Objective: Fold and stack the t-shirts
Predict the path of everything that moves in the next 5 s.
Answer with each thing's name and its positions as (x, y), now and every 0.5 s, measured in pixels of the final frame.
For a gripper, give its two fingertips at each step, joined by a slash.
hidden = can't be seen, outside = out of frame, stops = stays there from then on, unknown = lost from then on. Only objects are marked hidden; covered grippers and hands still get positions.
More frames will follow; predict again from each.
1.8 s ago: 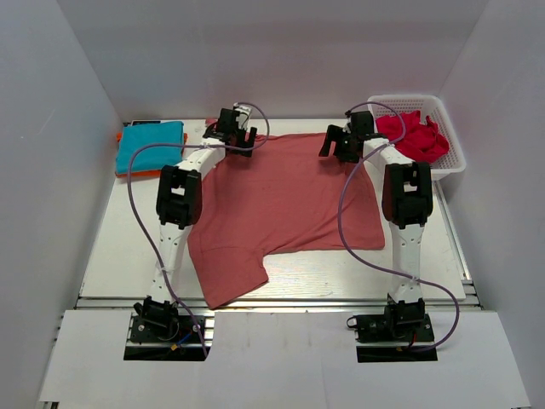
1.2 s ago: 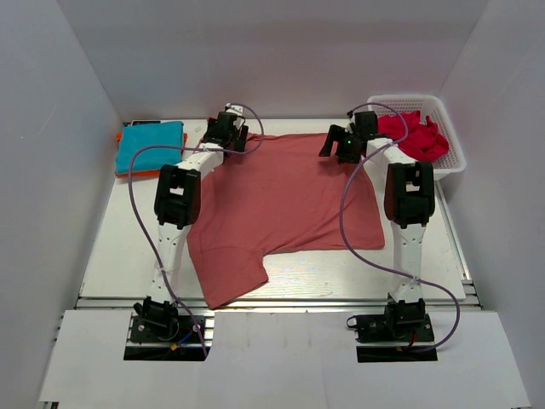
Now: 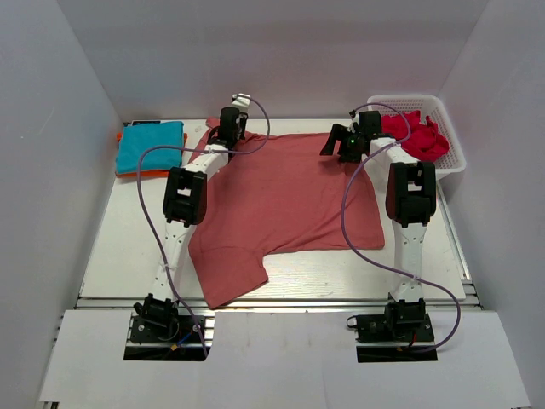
salmon-red t-shirt: (272, 203) (272, 203) (272, 203) (272, 203) (272, 203) (272, 202) (272, 202) (272, 202) (272, 201) (270, 195) (268, 186)
robot's left gripper: (238, 123)/(238, 123) (227, 134)/(249, 140) (230, 132)/(249, 137) (233, 140)/(245, 142) (237, 139)/(238, 139) (242, 115)/(250, 118) (229, 108)/(251, 113) (213, 95)/(239, 94) (209, 175)/(233, 171) (207, 174)/(230, 167) (209, 158)/(231, 150)
robot's right gripper: (322, 153)/(340, 158) (322, 153)/(340, 158) (322, 153)/(340, 158) (322, 153)/(340, 158) (322, 153)/(340, 158) (322, 153)/(340, 158) (321, 154)/(339, 158) (327, 156)/(346, 159) (332, 166)/(353, 170) (334, 179)/(356, 185) (335, 164)/(356, 171)

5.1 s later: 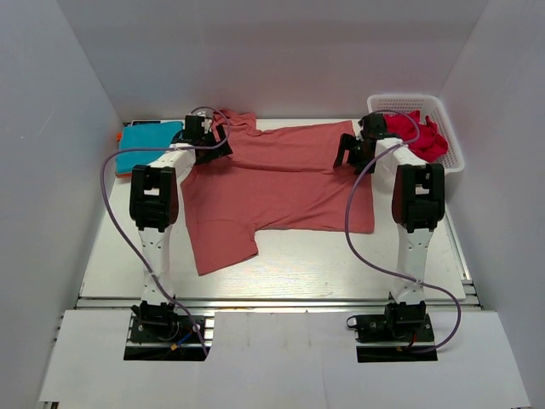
salmon-red t-shirt: (267, 184) (267, 184) (267, 184) (267, 184) (267, 184) (269, 189) (272, 190) (275, 183) (277, 174) (276, 170) (276, 170)
robot's left gripper: (211, 158)/(232, 151) (194, 184)/(219, 176) (191, 272)/(214, 259) (203, 269)/(207, 267) (208, 264)/(208, 264) (212, 274)/(212, 274) (225, 246)/(225, 246) (220, 192)/(220, 192) (219, 157)/(219, 157) (223, 139)/(223, 139) (206, 131)/(230, 126)
robot's right gripper: (334, 165)/(356, 171) (330, 167)/(353, 170) (334, 186)/(357, 193) (346, 199)/(369, 210) (354, 220)/(371, 230) (364, 232)/(364, 232) (366, 244)/(366, 244) (365, 210)/(365, 210) (367, 190)/(367, 190) (367, 184)/(367, 184) (357, 176)/(372, 180)

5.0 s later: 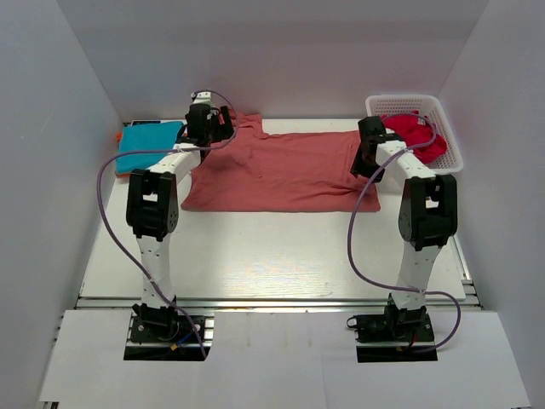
salmon-red t-shirt: (276, 170) (276, 170) (276, 170) (275, 170) (275, 170) (276, 181) (280, 202) (281, 209) (282, 204) (282, 202) (276, 208)
robot's left gripper: (207, 131)/(231, 126) (212, 154)/(235, 149) (210, 189)/(233, 182) (207, 190)/(230, 183) (205, 193)/(229, 186) (202, 210)/(226, 201) (191, 249)/(216, 235) (235, 205)/(253, 200) (256, 196)/(270, 192) (235, 194)/(256, 191) (207, 216)/(231, 208)
robot's right gripper: (358, 176)/(372, 180) (339, 173)/(360, 178) (333, 186)/(354, 192) (341, 159)/(362, 168) (330, 165)/(353, 171) (335, 196)/(358, 203) (341, 235)/(366, 242) (334, 199)/(358, 204) (336, 197)/(360, 203) (333, 198)/(356, 203) (332, 196)/(356, 200)

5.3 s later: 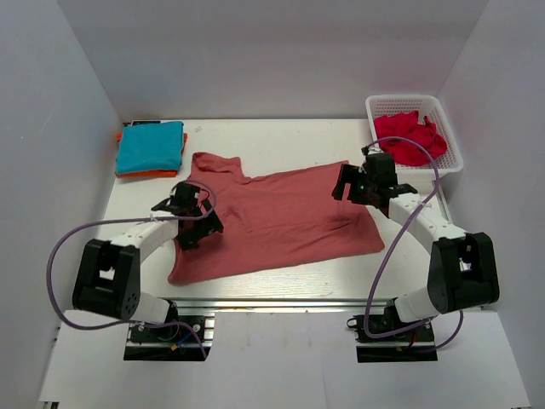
salmon-red t-shirt: (269, 217) (260, 228) stops
robot's left gripper: (197, 246)/(221, 232) (180, 193)/(206, 179) (176, 175)/(197, 165) (176, 168)/(189, 163) (180, 171)/(189, 168) (180, 172)/(183, 171) stops
robot's right gripper: (333, 192)/(356, 196) (324, 170)/(347, 172) (322, 159)/(345, 161) (323, 158)/(347, 160) (324, 158)/(348, 160) (325, 159)/(349, 161) (323, 154)/(347, 155) (324, 156)/(337, 156) (324, 158)/(336, 158) (333, 161)/(333, 161) (325, 147)/(325, 147)

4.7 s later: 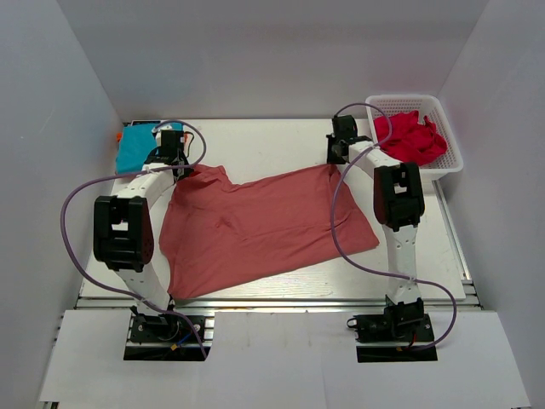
salmon-red t-shirt: (260, 228) (259, 224) (260, 227) (264, 234) (266, 237) (267, 238) (267, 239) (269, 234) (276, 220) (278, 213) (273, 211)
robot's left gripper: (181, 173)/(181, 173) (180, 171)/(180, 171) (181, 193)/(181, 193) (184, 230)/(184, 230) (186, 265)/(186, 265) (181, 285)/(200, 269) (184, 254)/(208, 237) (196, 237)/(217, 221) (231, 153)/(249, 144) (275, 132)/(290, 128) (259, 111)/(278, 107)
robot's right gripper: (332, 160)/(332, 160) (324, 144)/(324, 144) (332, 150)/(332, 150) (341, 162)/(341, 162) (348, 169)/(348, 169) (357, 199)/(376, 204) (332, 188)/(356, 191) (315, 204)/(336, 208) (304, 246)/(325, 242) (279, 273)/(289, 258) (260, 246)/(268, 229)

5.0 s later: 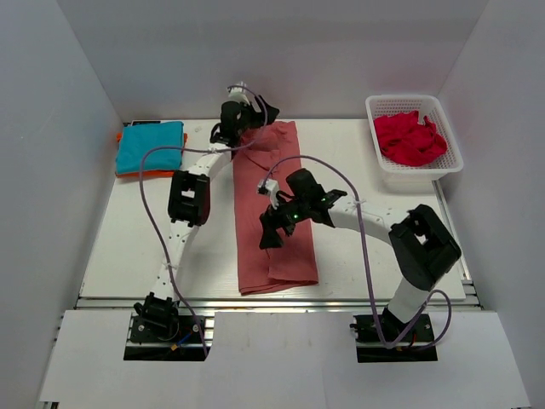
salmon-red t-shirt: (273, 211) (273, 211) (273, 211) (273, 211) (273, 211) (271, 214) (271, 215) (271, 215) (274, 206) (279, 195) (279, 195)
robot's left gripper: (259, 110)/(278, 107) (188, 133)/(216, 125) (198, 213)/(223, 205) (196, 217)/(220, 209) (193, 221)/(219, 212) (193, 223)/(218, 214) (193, 223)/(218, 214) (201, 200)/(226, 192) (211, 201)/(234, 195) (220, 200)/(243, 195) (222, 228)/(246, 226)
robot's right gripper: (260, 246)/(269, 229) (266, 165)/(286, 156) (266, 152)/(283, 148) (267, 151)/(274, 150) (263, 150)/(263, 150) (243, 180)/(245, 178) (239, 179)/(251, 164) (254, 150)/(273, 144) (266, 146)/(283, 150) (277, 138)/(292, 142) (290, 162)/(312, 159)

